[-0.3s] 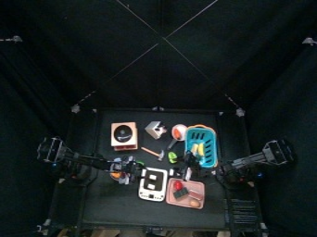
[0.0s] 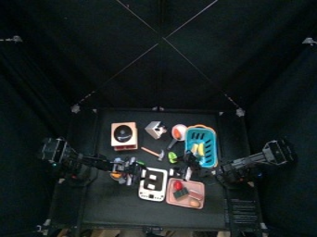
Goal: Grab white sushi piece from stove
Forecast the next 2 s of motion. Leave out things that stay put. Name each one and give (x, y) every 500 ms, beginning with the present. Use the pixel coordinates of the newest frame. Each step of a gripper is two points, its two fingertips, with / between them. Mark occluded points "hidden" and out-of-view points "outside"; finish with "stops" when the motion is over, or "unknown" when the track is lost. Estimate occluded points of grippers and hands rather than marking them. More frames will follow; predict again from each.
left gripper: (148, 169)/(146, 180) (150, 170)/(148, 185) (152, 171)/(149, 188) stops

